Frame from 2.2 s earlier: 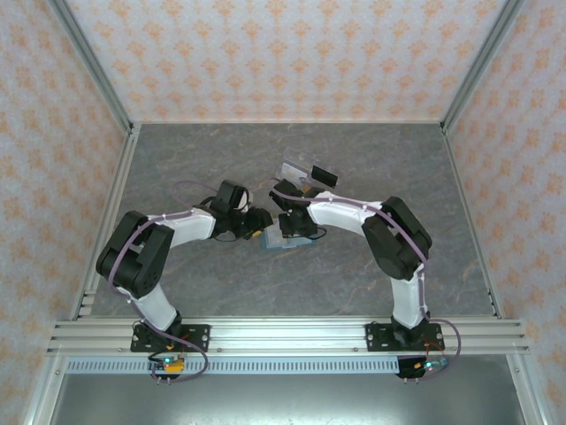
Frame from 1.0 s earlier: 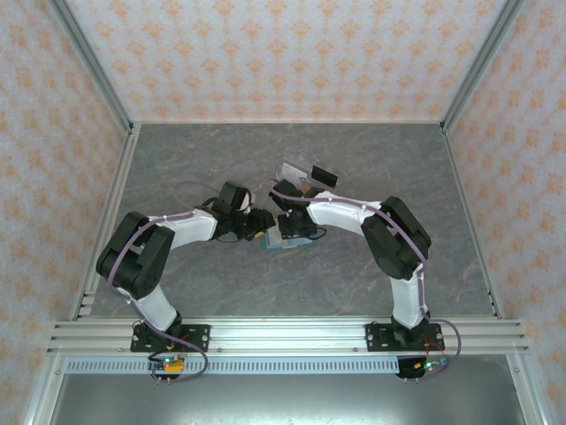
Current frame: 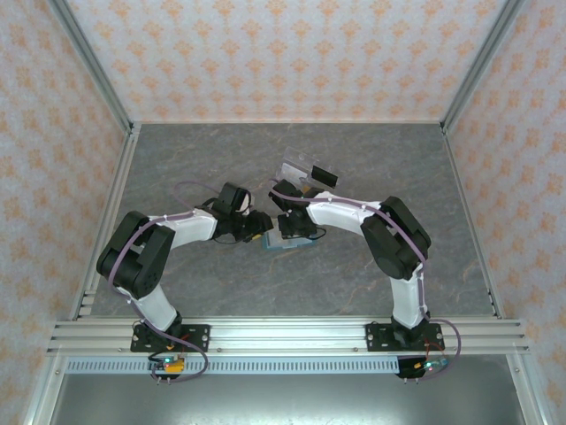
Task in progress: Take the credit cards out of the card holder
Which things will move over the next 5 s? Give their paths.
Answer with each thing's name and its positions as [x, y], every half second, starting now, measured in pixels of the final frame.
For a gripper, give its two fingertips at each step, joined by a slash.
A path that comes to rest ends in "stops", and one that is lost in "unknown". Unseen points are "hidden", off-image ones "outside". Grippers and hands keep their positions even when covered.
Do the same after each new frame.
white card with black stripe: [279, 232] [279, 232] [279, 231] [282, 231] [291, 229] [294, 229] [297, 229] [298, 229] [297, 229] [286, 228] [275, 209]
robot's left gripper: [263, 233]/[272, 228] [266, 233]/[272, 229] [269, 232]/[274, 229] [272, 231]/[273, 230] [286, 226]/[294, 221] [287, 221]/[296, 214] [283, 223]/[291, 218] [284, 228]/[290, 224] [284, 227]/[285, 226] [279, 225]/[280, 225] [264, 208]/[264, 207]
robot's right gripper: [290, 234]/[298, 233] [290, 234]/[298, 233] [290, 234]/[298, 233] [289, 233]/[299, 232] [301, 221]/[314, 221] [307, 224]/[315, 225] [303, 226]/[309, 226] [303, 228]/[308, 228] [304, 228]/[309, 228] [305, 227]/[309, 228] [294, 209]/[309, 213]

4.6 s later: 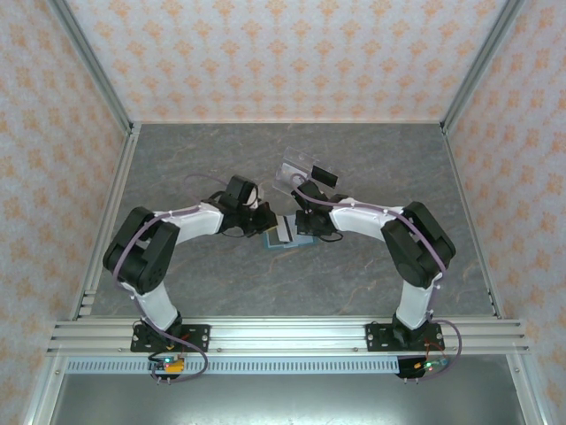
white card with black stripe: [284, 228] [273, 205] [281, 182] [281, 181] [294, 168] stops
robot's left gripper: [276, 224]/[277, 224] [265, 202]/[266, 202] [275, 181]/[275, 181] [273, 179]/[274, 179] [247, 207]/[266, 191] [236, 217]/[259, 201] [235, 219]/[259, 205] [235, 220]/[259, 205] [234, 220]/[258, 205] [229, 222]/[253, 207] [233, 223]/[257, 208]
robot's right gripper: [305, 227]/[309, 227] [290, 199]/[307, 205] [284, 182]/[294, 191] [288, 181]/[289, 182] [301, 171]/[301, 171] [299, 167]/[299, 167] [296, 167]/[296, 167] [296, 170]/[299, 166] [296, 172]/[311, 164] [288, 211]/[303, 209] [284, 230]/[297, 228]

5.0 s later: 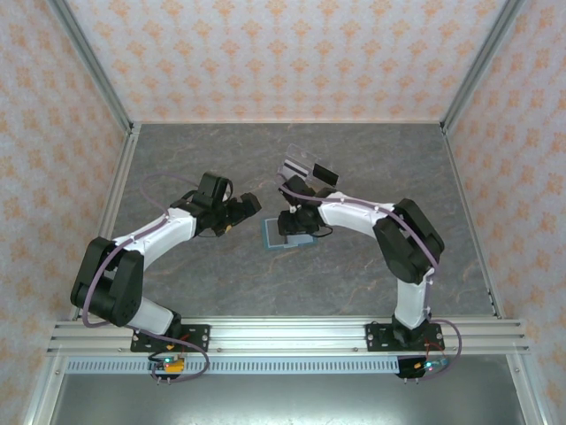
black VIP card: [277, 232] [279, 232] [279, 231] [279, 231] [279, 231] [279, 231] [279, 230] [277, 233] [283, 233] [293, 232] [296, 231]
robot's left gripper: [233, 223]/[256, 208] [241, 225]/[261, 211] [263, 225]/[273, 218] [269, 226]/[277, 221] [267, 230]/[276, 224] [268, 231]/[276, 226] [270, 230]/[273, 228] [267, 230]/[267, 229] [284, 223]/[294, 218] [287, 222]/[298, 215] [274, 228]/[282, 223]
robot's right gripper: [284, 229]/[297, 228] [286, 231]/[297, 230] [288, 231]/[297, 230] [289, 231]/[296, 230] [289, 230]/[296, 230] [289, 230]/[296, 230] [289, 230]/[295, 230] [295, 228]/[307, 228] [305, 221]/[318, 222] [305, 219]/[314, 219] [298, 230]/[305, 230]

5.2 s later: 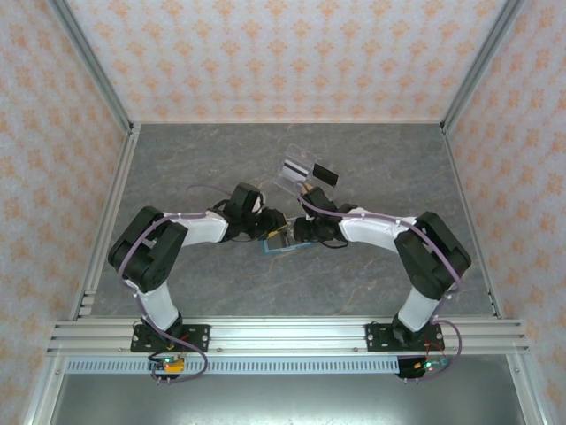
black VIP card: [296, 231] [296, 231] [295, 231] [286, 229] [274, 220] [276, 192] [284, 183] [287, 185] [288, 186] [292, 183] [316, 170]
robot's left gripper: [279, 229]/[286, 224] [281, 231]/[285, 227] [283, 231]/[285, 230] [281, 231]/[282, 231] [264, 219]/[265, 219] [268, 187]/[269, 187] [276, 182]/[276, 181] [277, 184]/[277, 183] [278, 186]/[279, 185] [274, 191]/[280, 183] [233, 215]/[257, 199]
robot's right gripper: [298, 233]/[307, 233] [298, 234]/[304, 233] [299, 233]/[304, 233] [300, 232]/[305, 232] [298, 229]/[307, 229] [291, 190]/[306, 195] [287, 173]/[293, 178] [288, 173]/[295, 179] [286, 178]/[291, 182] [291, 177]/[291, 177] [319, 167]/[319, 167]

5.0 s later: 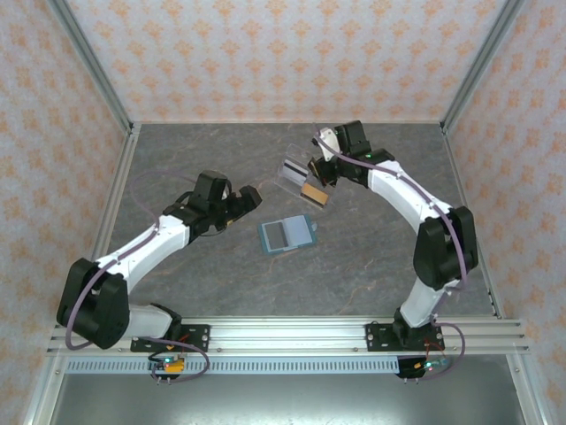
black VIP card: [316, 170] [323, 174] stops
robot's left gripper: [234, 215]/[257, 199] [222, 219]/[249, 205] [221, 218]/[248, 204] [222, 219]/[248, 205] [219, 222]/[245, 207] [210, 227]/[236, 211] [215, 229]/[241, 213] [246, 232]/[259, 225] [264, 235]/[270, 231] [267, 233]/[274, 229] [268, 233]/[275, 228]
robot's right gripper: [319, 167]/[319, 167] [320, 165]/[320, 165] [322, 168]/[323, 166] [319, 170]/[328, 162] [295, 194]/[313, 191] [281, 242]/[296, 236] [284, 239]/[298, 234] [287, 237]/[298, 234] stops

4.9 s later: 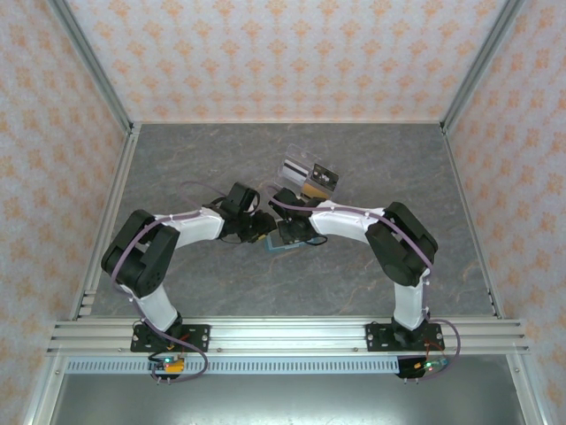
blue card holder: [293, 233] [293, 233] [293, 233] [290, 233] [281, 236] stops
robot's left gripper: [267, 233]/[275, 229] [267, 234]/[275, 229] [271, 234]/[278, 230] [275, 229]/[275, 228] [270, 230]/[277, 226] [280, 229]/[292, 220] [269, 224]/[279, 216] [270, 231]/[276, 227] [271, 231]/[277, 227] stops
robot's right gripper: [290, 236]/[298, 234] [290, 236]/[298, 234] [290, 235]/[298, 234] [292, 237]/[302, 236] [295, 227]/[309, 227] [302, 220]/[316, 220] [295, 225]/[304, 225] [292, 230]/[301, 230] stops

